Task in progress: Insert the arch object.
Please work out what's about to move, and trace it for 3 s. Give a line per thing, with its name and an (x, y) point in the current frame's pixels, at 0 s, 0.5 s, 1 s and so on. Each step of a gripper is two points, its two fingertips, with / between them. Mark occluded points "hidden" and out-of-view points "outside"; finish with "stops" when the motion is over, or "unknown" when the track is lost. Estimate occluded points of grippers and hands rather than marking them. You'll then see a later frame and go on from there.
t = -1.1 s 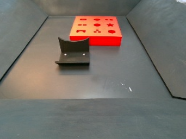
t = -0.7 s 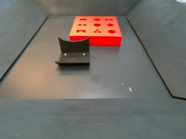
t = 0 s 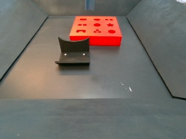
blue arch peg: (90, 4) (83, 8) (76, 13) (77, 15) (78, 18) (80, 21) (81, 22)
robot gripper: outside (75, 3)/(88, 4) (70, 8)/(82, 9) (70, 12)/(82, 12) (72, 15)/(84, 15) (74, 18)/(85, 18) (75, 20)/(86, 20)

